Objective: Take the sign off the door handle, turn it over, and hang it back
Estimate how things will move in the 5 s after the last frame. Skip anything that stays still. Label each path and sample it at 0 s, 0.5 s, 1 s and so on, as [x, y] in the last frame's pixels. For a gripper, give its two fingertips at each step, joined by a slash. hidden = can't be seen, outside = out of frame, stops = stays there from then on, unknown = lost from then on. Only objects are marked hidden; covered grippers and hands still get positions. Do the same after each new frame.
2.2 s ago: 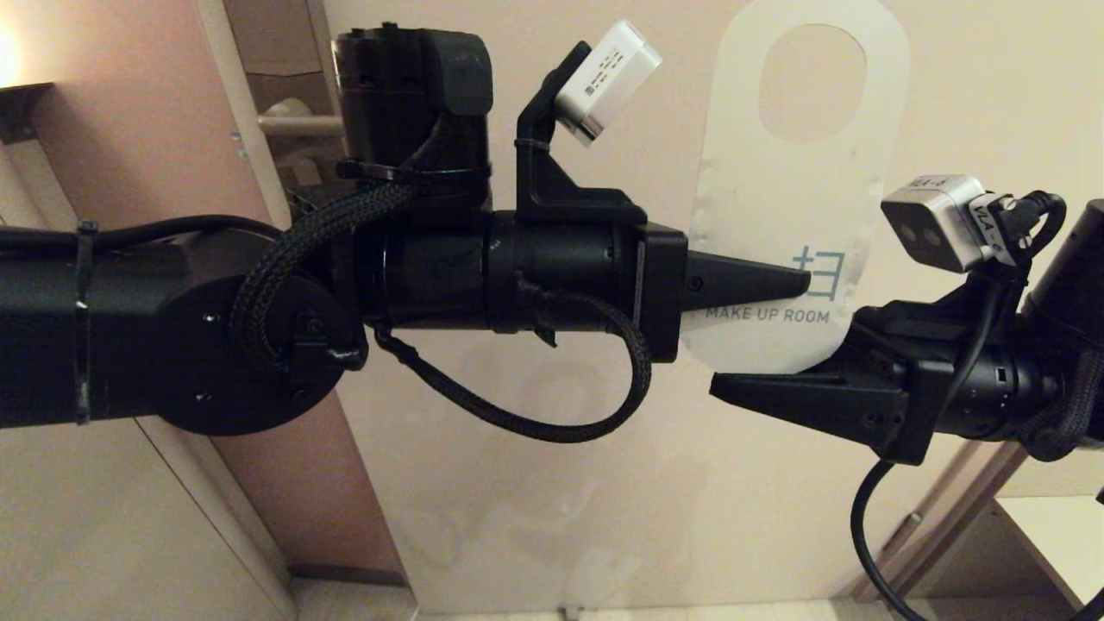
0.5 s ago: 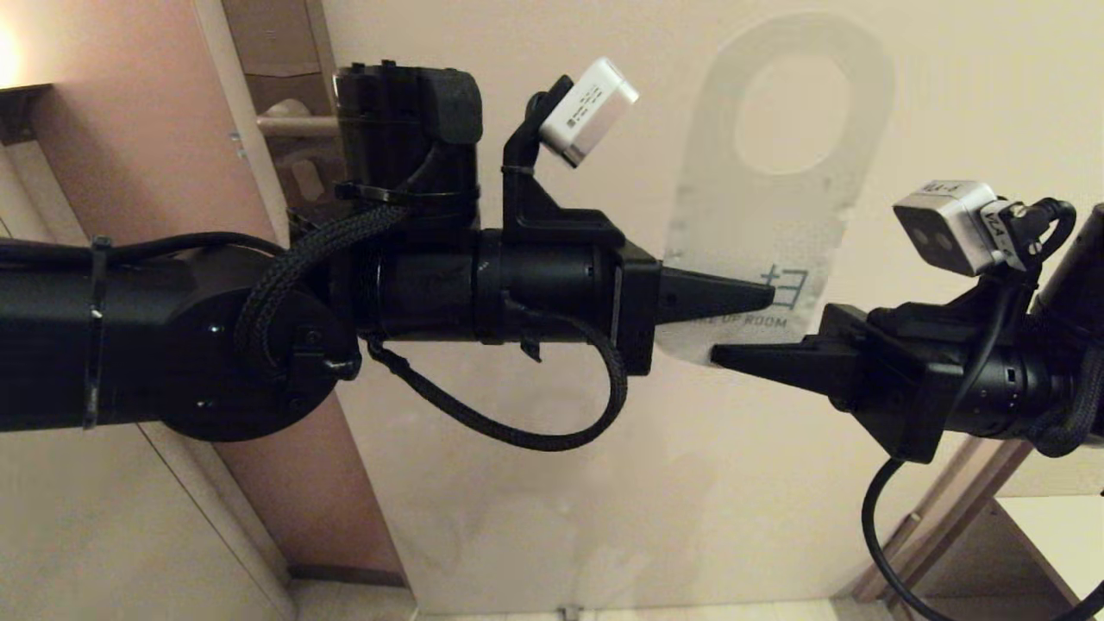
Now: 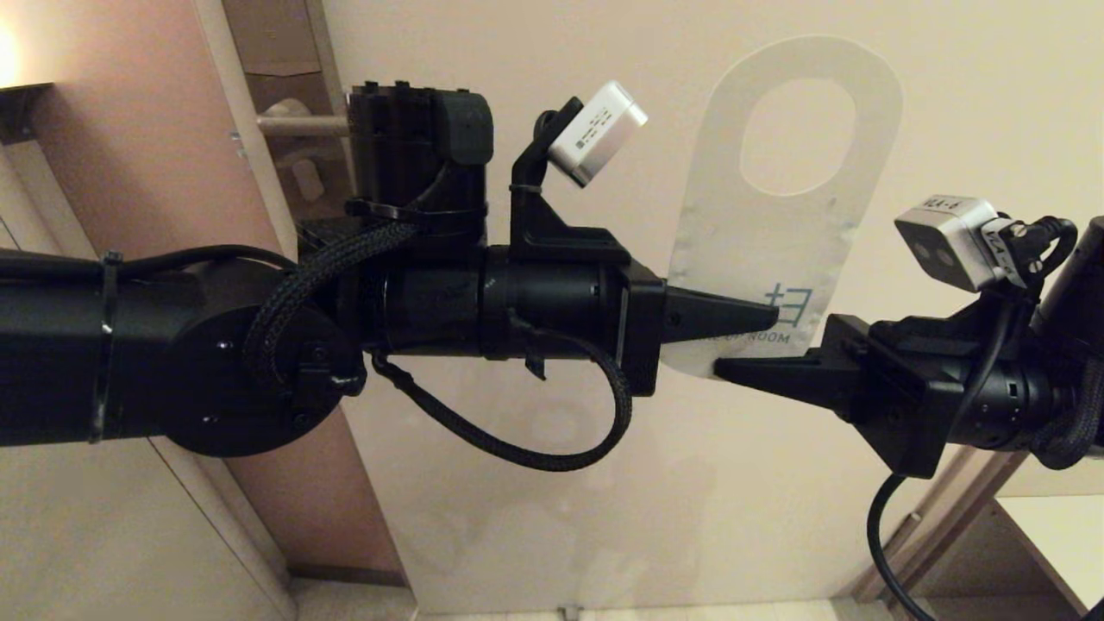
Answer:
two-sided door hanger sign: [781, 209] [773, 212] [749, 215] [751, 223] [767, 234] [785, 246] [812, 263] [861, 271] [917, 276] [971, 283] [993, 315]
robot's left gripper: [778, 331]/[781, 333] [776, 344]/[779, 346] [752, 329]/[811, 368] [702, 333]/[777, 393] [647, 338]/[718, 413] [609, 368]/[676, 477] [594, 366]/[624, 408] [515, 353]/[517, 354] [320, 386]/[323, 387] [158, 443]/[161, 443] [48, 561]/[51, 562]
robot's right gripper: [719, 352]/[719, 350] [720, 351]/[720, 349] [723, 353]/[722, 351] [729, 359]/[728, 358] [741, 365]/[741, 363] [755, 386]/[754, 384] [780, 414]/[779, 412] [791, 412]/[790, 410] [849, 407]/[849, 405] [915, 396]/[915, 395] [951, 431]/[952, 430]

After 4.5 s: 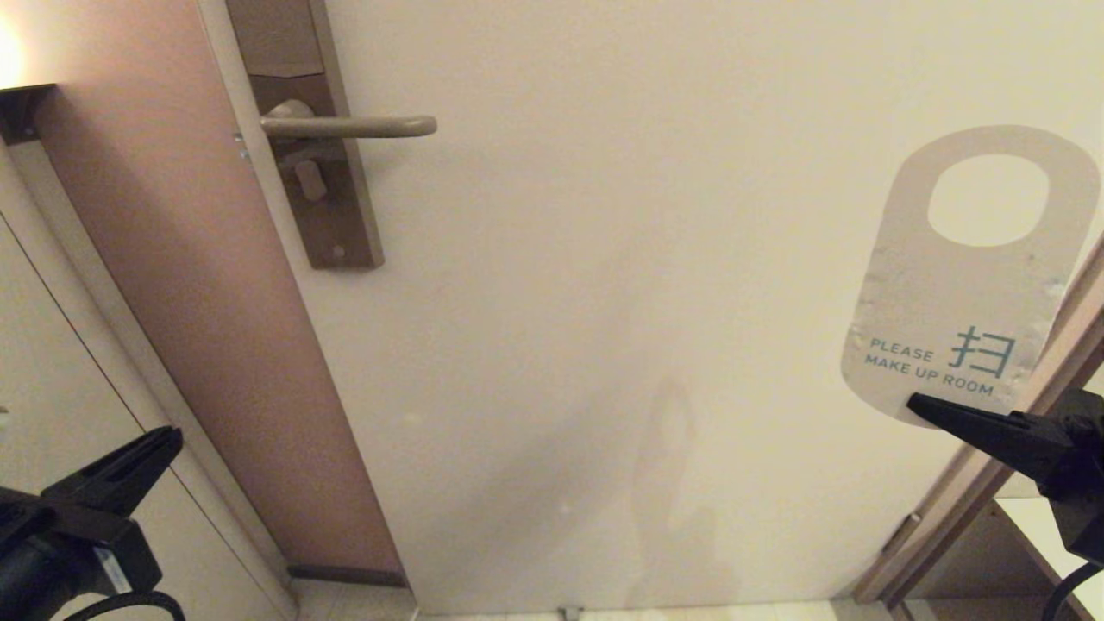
two-sided door hanger sign: [969, 281] [991, 313] [1013, 345] [1038, 379] [1056, 448] [1095, 507] [1102, 548] [1102, 559] [1102, 555] [1102, 585] [1102, 593]
robot's left gripper: [168, 437]/[171, 438] [56, 551]/[59, 552] outside outside outside stops
robot's right gripper: [911, 395]/[911, 393] [950, 429]/[951, 427] [959, 457]/[959, 455] [972, 478]/[972, 477] [993, 546]/[993, 545] [1054, 602]/[1055, 601] outside outside outside outside outside

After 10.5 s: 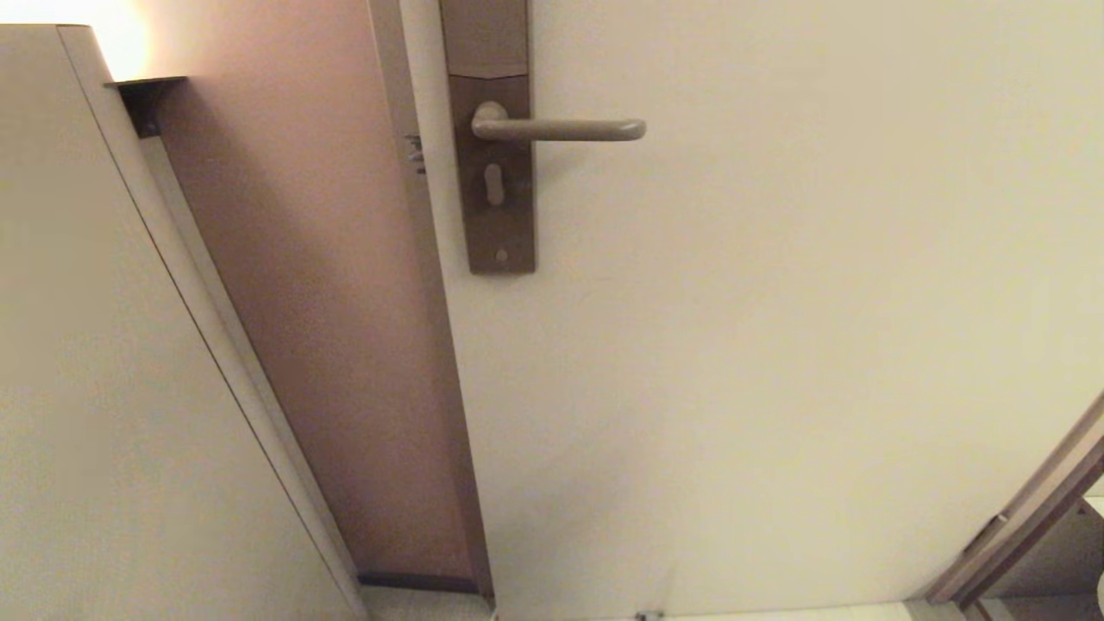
two-sided door hanger sign: [1102, 595] hidden hidden hidden [1068, 242] [960, 181] [836, 152] [757, 139] [723, 142] [691, 149] [664, 163]
robot's right gripper: outside outside outside outside [1062, 351]/[1064, 350] [924, 302]/[926, 301] [819, 253]/[820, 252] [731, 233]/[733, 233] [715, 234]/[717, 233] [688, 241]/[690, 241] [670, 254]/[672, 253]

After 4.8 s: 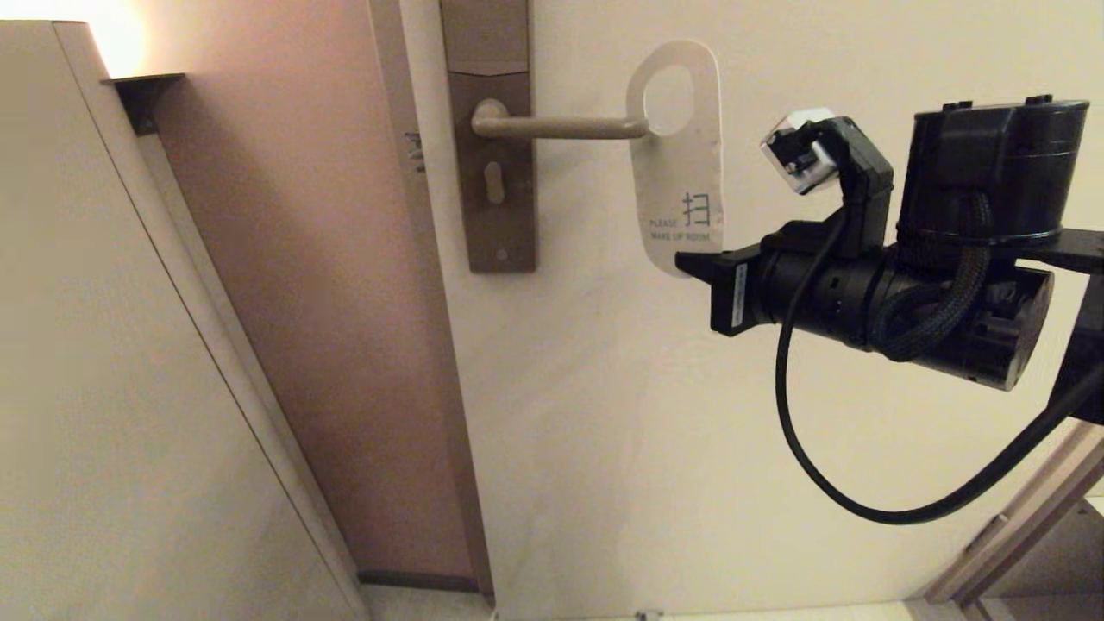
two-sided door hanger sign: [674, 160] [649, 167] [643, 167] [640, 167] [629, 169] [611, 171] [594, 174] [564, 174] [548, 172] [521, 182] [510, 194]
robot's right gripper: [678, 250]/[680, 250] [654, 256]/[656, 256] [647, 246]/[649, 246] [646, 250]/[648, 250] [643, 255]/[645, 254] [614, 235]/[616, 235] [570, 249]/[573, 249] [556, 257]/[559, 256] [525, 245]/[527, 245] [505, 257]/[507, 257] [495, 274]/[497, 274]

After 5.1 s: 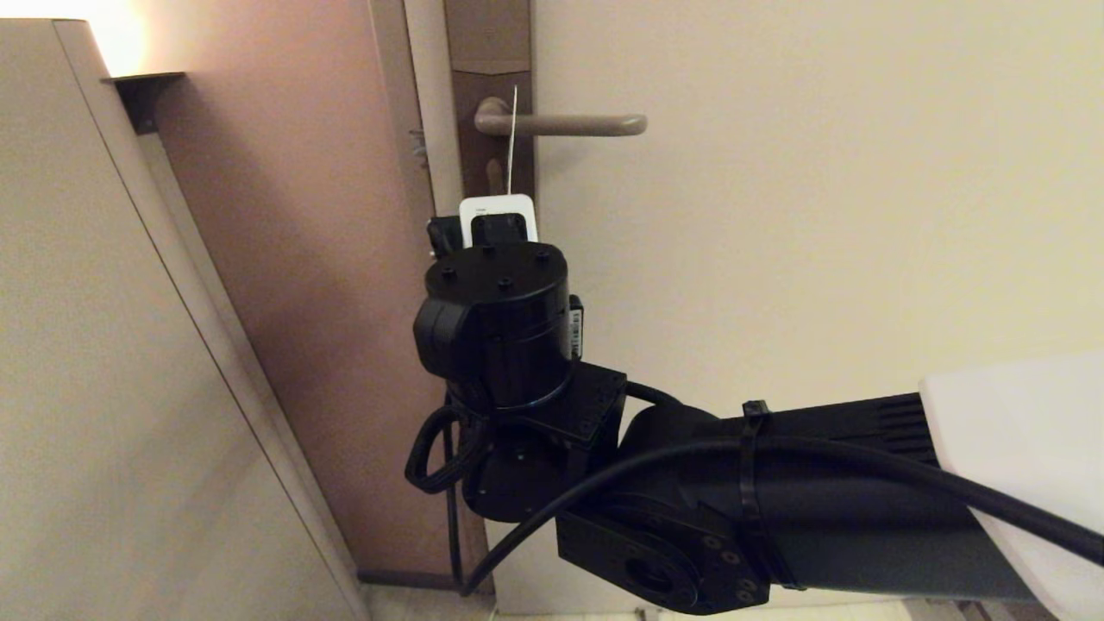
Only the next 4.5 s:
robot's right gripper: [494, 278]/[496, 278] [474, 289]/[509, 287] [468, 304]/[550, 296] [512, 307]/[620, 291] [576, 285]/[662, 275] [601, 258]/[604, 258] [551, 237]/[554, 237] [523, 241]/[526, 240] [522, 235]/[524, 235] [512, 211]/[514, 211]

